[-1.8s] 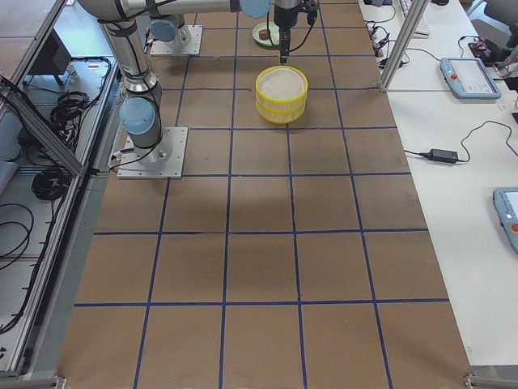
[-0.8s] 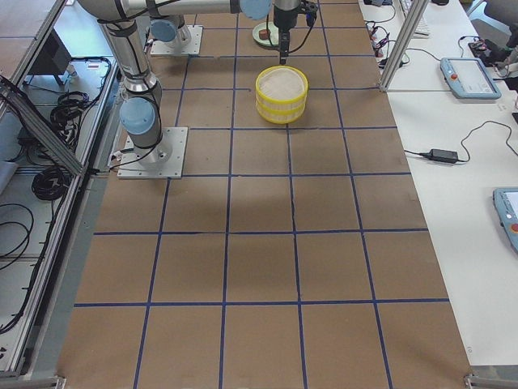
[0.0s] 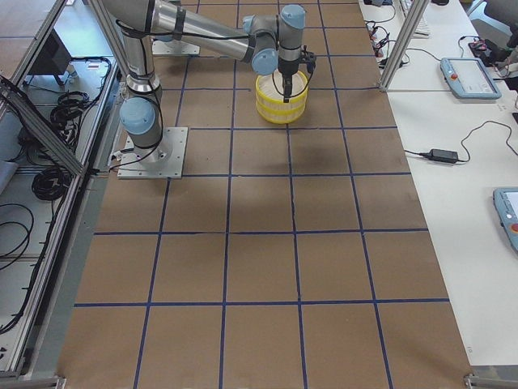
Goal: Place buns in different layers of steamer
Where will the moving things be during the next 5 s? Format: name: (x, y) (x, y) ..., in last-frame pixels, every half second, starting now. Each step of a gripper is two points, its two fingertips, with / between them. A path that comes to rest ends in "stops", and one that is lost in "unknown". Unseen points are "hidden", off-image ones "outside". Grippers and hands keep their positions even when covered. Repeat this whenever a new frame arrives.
yellow steamer layer with cloth liner: (282, 89) (281, 89) (281, 89) (281, 83) (282, 76) (282, 69) (276, 65) (276, 68) (275, 72) stops
robot's left gripper: outside outside outside outside outside outside/(270, 5) (282, 16)/(280, 24) (279, 27)/(277, 33) (278, 31)/(276, 36) (276, 33)/(275, 38) (275, 36)/(274, 39)
robot's right gripper: (285, 87)/(286, 102) (282, 96)/(283, 109) (281, 103)/(281, 107) (283, 103)/(283, 104) (290, 92)/(290, 94) (284, 85)/(285, 86) (278, 81)/(278, 83) (278, 85)/(278, 86) (278, 92)/(278, 94) stops

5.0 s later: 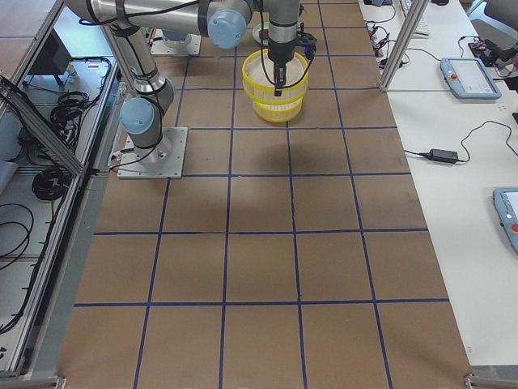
robot's left gripper: (275, 36)/(274, 39) (277, 31)/(277, 32) (282, 25)/(282, 26) (284, 50)/(284, 51) (279, 81)/(279, 82) (277, 85)/(282, 89) (281, 73)/(288, 79) (282, 36)/(287, 44) (276, 18)/(277, 26) (270, 21)/(270, 27) (267, 25)/(267, 31)

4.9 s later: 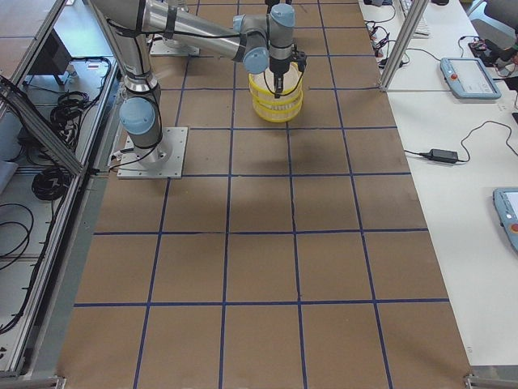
robot's right gripper: (277, 96)/(277, 98) (277, 97)/(277, 99) (278, 101)/(278, 102) (277, 103)/(277, 104) (279, 102)/(279, 103) (279, 102)/(279, 104) (279, 102)/(279, 104) (279, 102)/(279, 104) (279, 101)/(279, 103) (285, 94)/(286, 100) (285, 72)/(287, 87)

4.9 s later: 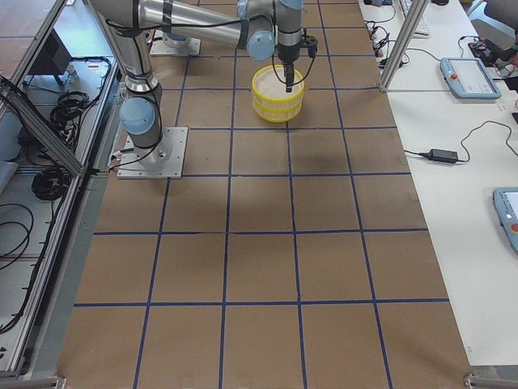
brown bun: hidden hidden (264, 34) hidden hidden hidden (286, 68) (286, 76) (286, 85) stops
robot's left gripper: (267, 24)/(267, 32) (263, 31)/(263, 37) (263, 33)/(263, 36) (271, 28)/(271, 29) (287, 27)/(288, 27) (290, 51)/(291, 51) (284, 71)/(285, 72) (284, 78)/(288, 82) (283, 73)/(289, 78) (282, 44)/(288, 50) outside/(276, 6)
robot's right gripper: (287, 77)/(288, 91) (277, 56)/(279, 71) (273, 53)/(276, 69) stops

